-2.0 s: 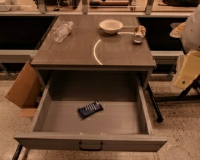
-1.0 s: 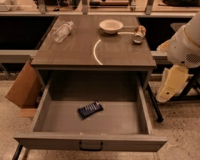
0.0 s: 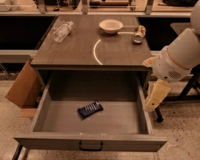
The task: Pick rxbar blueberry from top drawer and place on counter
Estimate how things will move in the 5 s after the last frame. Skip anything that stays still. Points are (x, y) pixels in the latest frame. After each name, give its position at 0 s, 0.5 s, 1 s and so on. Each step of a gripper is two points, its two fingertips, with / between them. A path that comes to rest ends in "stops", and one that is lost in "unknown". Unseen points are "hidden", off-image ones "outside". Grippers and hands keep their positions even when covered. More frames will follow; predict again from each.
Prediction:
robot gripper with yellow fingers: (146, 110)/(143, 64) (138, 120)/(133, 75) (131, 125)/(126, 81) (125, 123)/(119, 83) (116, 122)/(109, 84) (109, 121)/(102, 85) (107, 121)/(100, 85) (102, 121)/(93, 86) (97, 121)/(87, 89) (95, 122)/(85, 91) (94, 121)/(85, 95)

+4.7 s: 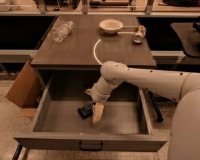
dark blue RXBAR snack bar: (91, 110) (91, 110) (91, 110) (92, 108) (96, 103) (104, 96) (110, 92) (111, 92) (115, 82) (120, 67) (122, 53)
robot gripper with yellow fingers: (95, 122)/(85, 92) (94, 121)/(85, 96) (92, 117)/(86, 101) (91, 113)/(88, 102) (95, 109)/(91, 98) (103, 102)/(99, 90) (108, 99)/(105, 86) (109, 98)/(106, 85) (113, 87)/(111, 74) (117, 72)/(116, 59) (118, 58)/(118, 45)

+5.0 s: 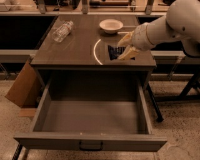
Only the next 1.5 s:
dark blue RXBAR snack bar: (122, 53) (120, 46) (118, 40) (115, 49)
robot gripper with yellow fingers: (118, 58)/(118, 45) (116, 51)/(116, 39) (113, 44)/(115, 33) (116, 54)/(120, 25)

